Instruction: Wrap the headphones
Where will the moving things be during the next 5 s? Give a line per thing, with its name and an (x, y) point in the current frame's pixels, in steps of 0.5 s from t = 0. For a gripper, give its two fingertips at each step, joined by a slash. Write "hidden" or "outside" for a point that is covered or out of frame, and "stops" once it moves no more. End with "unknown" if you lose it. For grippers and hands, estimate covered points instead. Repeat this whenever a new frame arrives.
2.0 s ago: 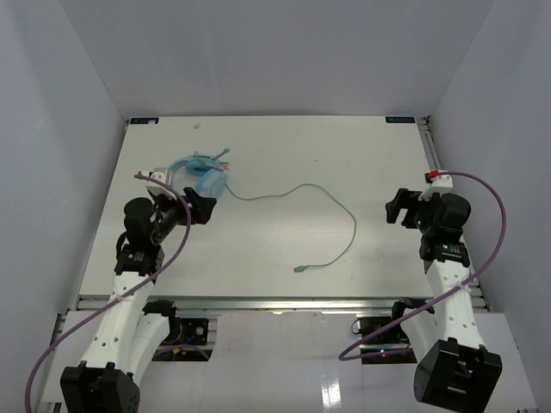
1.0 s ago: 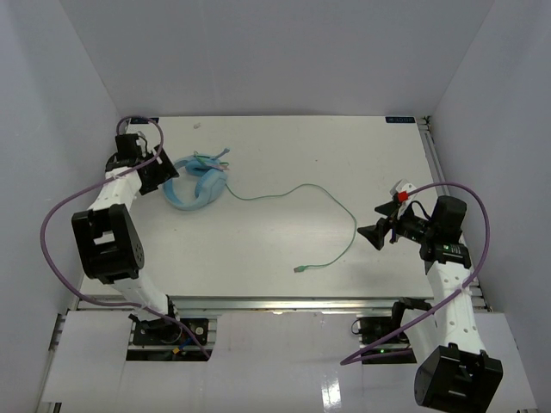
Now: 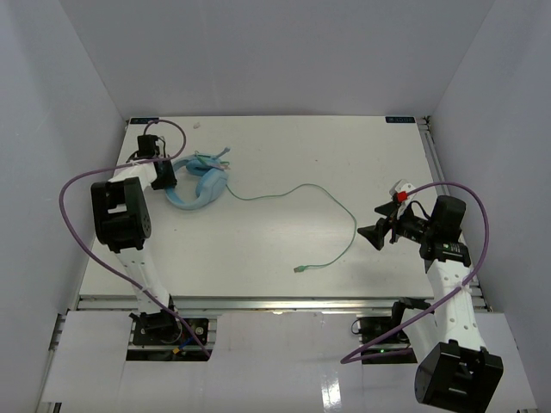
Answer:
light blue headphones: (196, 181) (208, 178) (249, 159) (265, 154) (265, 154) (261, 139) (253, 131) (234, 134) (262, 205) (271, 230) (276, 224)
green headphone cable: (306, 211) (307, 211) (308, 204) (308, 201) (308, 201) (293, 209) (290, 213) (298, 213) (315, 223) (314, 217) (299, 217)
robot's left gripper: (168, 187)/(175, 185) (178, 189)/(181, 188) (228, 163)/(231, 163) (231, 159)/(235, 159) (230, 164)/(233, 163) (224, 154)/(227, 153) (209, 125)/(212, 124) (196, 143)/(200, 142) (229, 208)/(232, 208) (242, 216)/(245, 218) (251, 207)/(254, 208)
robot's right gripper: (358, 228)/(374, 209) (355, 236)/(369, 215) (331, 215)/(342, 190) (279, 189)/(283, 169) (246, 190)/(247, 170) (256, 237)/(255, 235) (262, 245)/(262, 244) (282, 220)/(282, 219) (313, 167)/(314, 167) (314, 164)/(315, 162) (281, 188)/(281, 187)

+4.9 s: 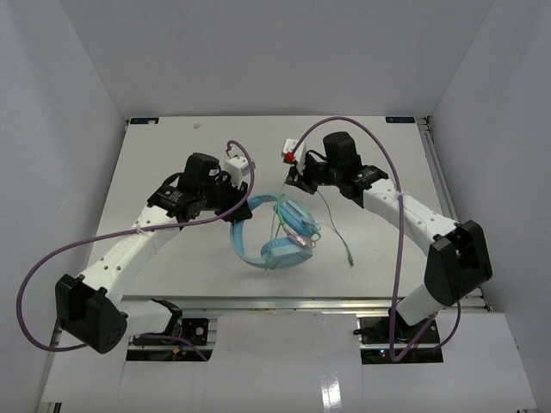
light blue headphones: (274, 231) (287, 175) (288, 116) (266, 112) (256, 184) (279, 221) (282, 230) (279, 230) (281, 233) (281, 228) (289, 208)
green headphone cable: (300, 220) (289, 191) (287, 149) (272, 137) (263, 187) (282, 222) (278, 231) (280, 232) (283, 230) (285, 223) (292, 204)
robot's left gripper: (250, 213)/(252, 215) (257, 158)/(260, 159) (246, 111)/(249, 111) (221, 109)/(224, 109) (219, 174)/(223, 174) (252, 211)/(254, 212) (258, 213)/(260, 214) (252, 211)/(255, 213) (256, 215)/(259, 217) (255, 213)/(258, 214) (258, 198)/(261, 199)
robot's right gripper: (285, 181)/(286, 180) (272, 218)/(272, 216) (272, 232)/(272, 230) (277, 228)/(277, 227) (289, 201)/(289, 201) (302, 187)/(302, 187) (294, 187)/(294, 178) (305, 185)/(306, 165) (306, 188)/(308, 164) (319, 185)/(325, 162) (331, 171)/(349, 151)

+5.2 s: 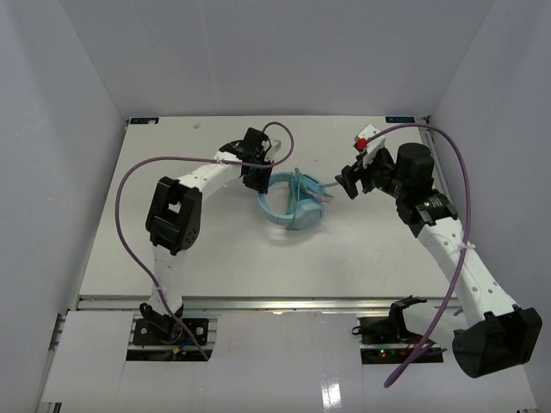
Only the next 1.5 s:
robot's left gripper: (264, 192)/(266, 192) (263, 187)/(274, 189) (260, 165)/(276, 168) (226, 182)/(251, 192)
robot's right gripper: (335, 177)/(355, 158) (336, 199)/(355, 181) (340, 209)/(360, 189) (350, 209)/(375, 196)

